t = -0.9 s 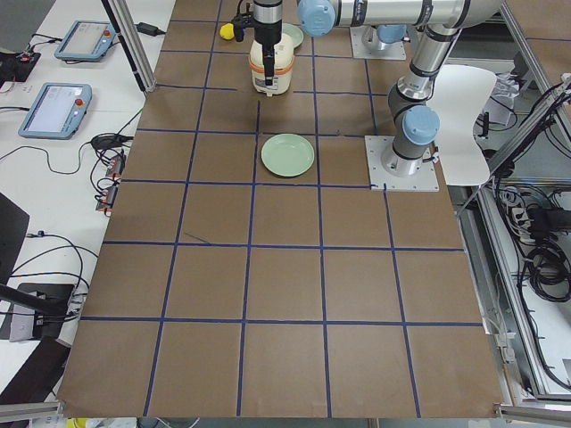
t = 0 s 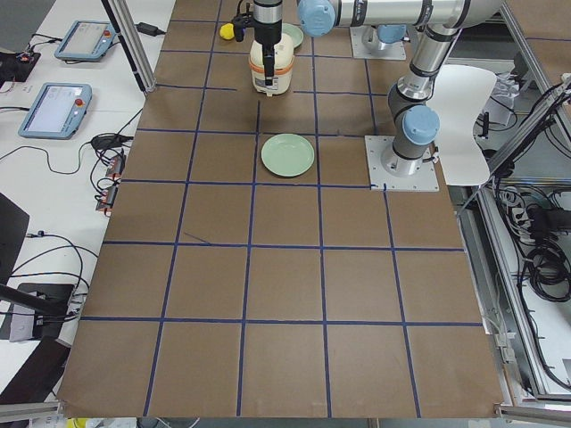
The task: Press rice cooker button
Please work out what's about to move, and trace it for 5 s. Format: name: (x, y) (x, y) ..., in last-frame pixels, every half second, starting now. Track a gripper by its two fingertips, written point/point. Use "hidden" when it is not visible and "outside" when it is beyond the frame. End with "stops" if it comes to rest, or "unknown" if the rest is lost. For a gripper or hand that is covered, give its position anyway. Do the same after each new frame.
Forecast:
right gripper: outside outside outside outside outside (272, 6)/(272, 5) (272, 14)/(272, 13) (272, 21)/(272, 20) (272, 28)/(272, 27) (272, 32)/(272, 31) (272, 36)/(272, 35)

